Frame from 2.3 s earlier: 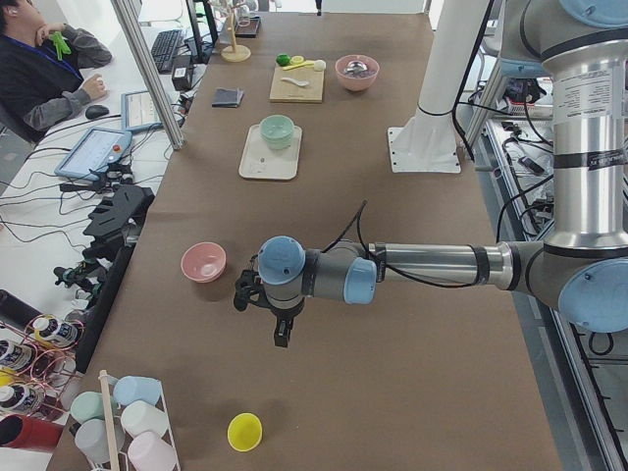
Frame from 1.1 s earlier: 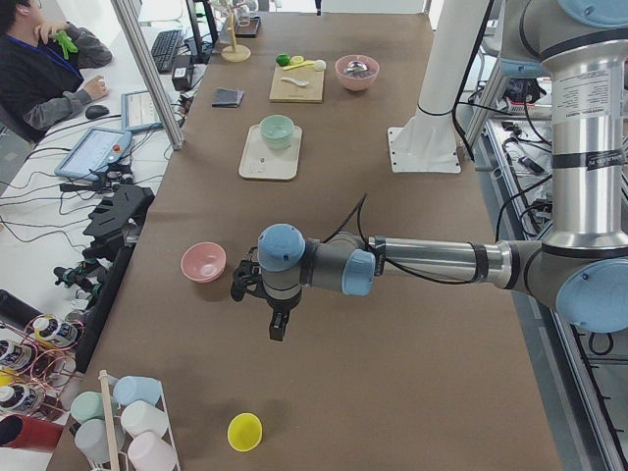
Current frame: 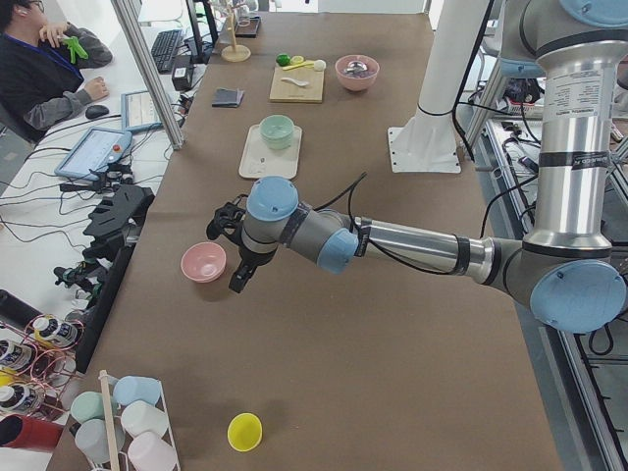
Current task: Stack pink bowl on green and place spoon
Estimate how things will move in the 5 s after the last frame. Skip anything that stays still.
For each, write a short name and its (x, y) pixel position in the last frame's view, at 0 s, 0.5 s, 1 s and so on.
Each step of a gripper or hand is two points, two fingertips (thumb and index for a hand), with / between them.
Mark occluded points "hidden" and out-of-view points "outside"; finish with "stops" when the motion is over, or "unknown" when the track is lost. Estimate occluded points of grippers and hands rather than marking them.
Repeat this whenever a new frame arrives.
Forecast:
small pink bowl: (203, 262) (203, 262) (203, 262) (203, 262) (203, 262) (203, 262) (204, 260) (206, 256) (220, 223) (242, 171) (259, 137)
green-handled reacher stick: (72, 47) (77, 54) (82, 61) (85, 68) stops
human hand on the left: (53, 36)/(41, 42) (71, 51)/(64, 58) (84, 62)/(81, 70) (87, 65)/(87, 75) (92, 70)/(90, 80) (96, 74)/(93, 85) (99, 76)/(95, 87) stops
human hand on the right: (100, 78)/(107, 85) (100, 76)/(106, 84) (95, 69)/(102, 79) (84, 52)/(91, 66) (87, 52)/(92, 65) (89, 52)/(94, 63) (92, 52)/(97, 63) stops
robot's left gripper: (240, 287)/(259, 259) (225, 278)/(246, 250) (212, 262)/(234, 237) (207, 265)/(224, 241) (195, 276)/(209, 252) (192, 286)/(204, 265) (197, 287)/(203, 276) (201, 282)/(202, 280) (202, 244)/(203, 242) (237, 185)/(237, 184) (264, 141)/(264, 140)
robot's right gripper: (307, 3)/outside (303, 0)/outside (295, 5)/outside (283, 22)/(281, 14) (281, 27)/(279, 18) stops

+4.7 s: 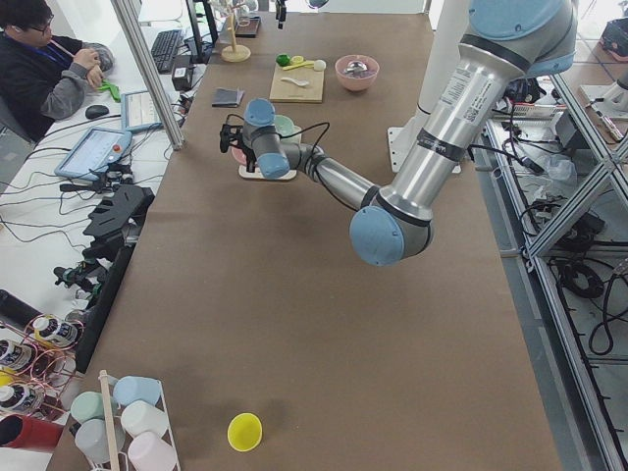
small pink bowl: (250, 151) (265, 128) (275, 114) (276, 122) (276, 124) (276, 126) hidden hidden hidden (276, 126) (276, 126)
robot's left gripper: (250, 167)/(250, 166) (270, 130)/(270, 129) (276, 126)/(276, 125) (276, 133)/(276, 132) (275, 137)/(275, 136) (275, 138)/(275, 137) (276, 138)/(276, 137) (270, 145)/(272, 130) (246, 185)/(256, 164) (226, 255)/(246, 231) (249, 337)/(266, 305)
robot's right gripper: (279, 27)/(277, 19) (279, 27)/(277, 19) (279, 27)/(277, 18) (279, 27)/(277, 18) (279, 27)/(277, 18) (279, 27)/(277, 18) (279, 27)/(277, 18) (278, 30)/(278, 21) (277, 41)/(279, 33) (279, 52)/(282, 43) (282, 63)/(287, 53)

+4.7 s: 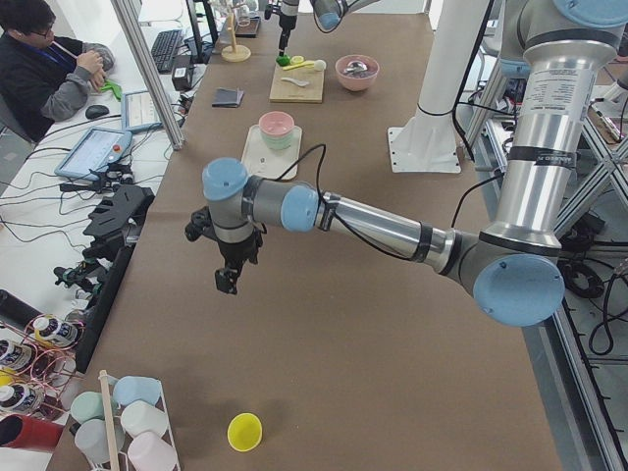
white spoon: (295, 81) (295, 81) (295, 81) (295, 81) (295, 81) (287, 85) (277, 90) (278, 108) (280, 116) (280, 121) (278, 123)
robot's left gripper: (234, 292)/(253, 264) (252, 346)/(269, 314) (252, 349)/(269, 317) (252, 349)/(269, 317) (252, 349)/(269, 317) (252, 350)/(270, 318) (252, 350)/(270, 318) (253, 352)/(270, 320) (256, 356)/(272, 324) (252, 366)/(270, 333) (250, 359)/(268, 327)
robot's right gripper: (280, 55)/(284, 45) (283, 70)/(289, 61) (286, 81)/(293, 73) (287, 82)/(291, 77) (287, 81)/(288, 79) (277, 82)/(278, 80) (267, 89)/(269, 88) (266, 105)/(268, 103) (269, 118)/(271, 116) (270, 119)/(272, 116) (265, 119)/(274, 109)

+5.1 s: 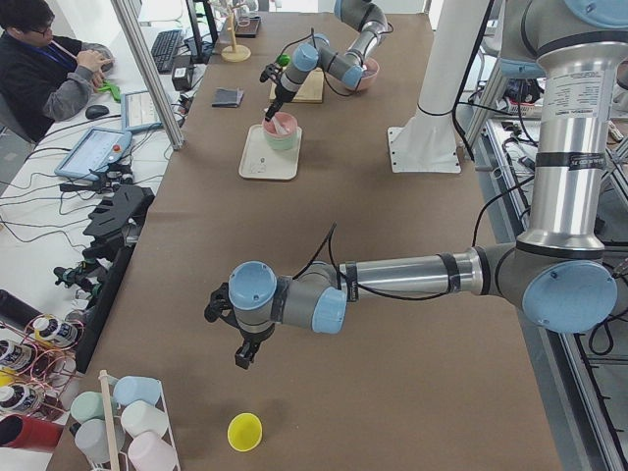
human hand on the left: (102, 77)/(98, 87) (102, 77)/(98, 87) (103, 77)/(98, 87) (103, 77)/(98, 87) (103, 77)/(98, 87) (103, 77)/(98, 87) (103, 77)/(98, 87) (104, 77)/(99, 86) (102, 73)/(97, 83) (98, 70)/(96, 80) (92, 65)/(91, 73)
human hand on the right: (101, 54)/(111, 62) (101, 54)/(110, 63) (101, 54)/(109, 63) (101, 54)/(109, 64) (101, 54)/(109, 64) (101, 55)/(109, 64) (101, 55)/(109, 65) (102, 56)/(110, 66) (105, 61)/(114, 71) (108, 72)/(118, 81) (110, 84)/(120, 91)
robot's left gripper: (250, 358)/(268, 326) (255, 359)/(268, 325) (264, 336)/(273, 302) (267, 326)/(277, 292) (268, 325)/(277, 290) (268, 324)/(278, 290) (271, 333)/(280, 298) (275, 337)/(283, 303) (280, 341)/(287, 306) stops
robot's right gripper: (264, 118)/(274, 107) (256, 97)/(264, 84) (257, 61)/(261, 48) (273, 26)/(272, 15) (303, 14)/(302, 3) (317, 13)/(315, 4) stops

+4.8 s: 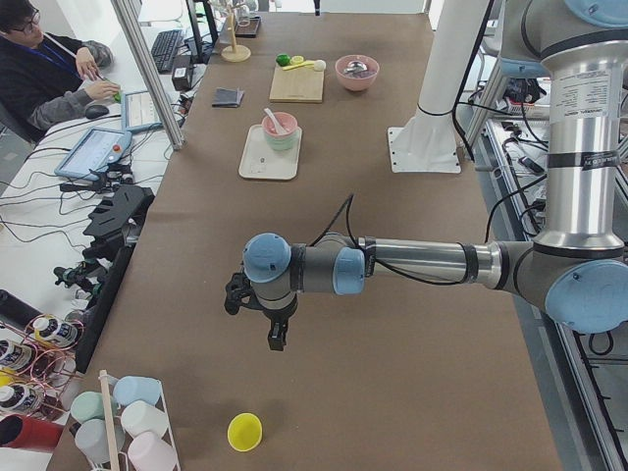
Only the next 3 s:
human hand on the left: (95, 69)/(95, 79) (85, 57)/(83, 62) (75, 45)/(71, 45) (65, 34)/(59, 29) (65, 18)/(58, 12) (65, 14)/(58, 7) (64, 23)/(57, 17)

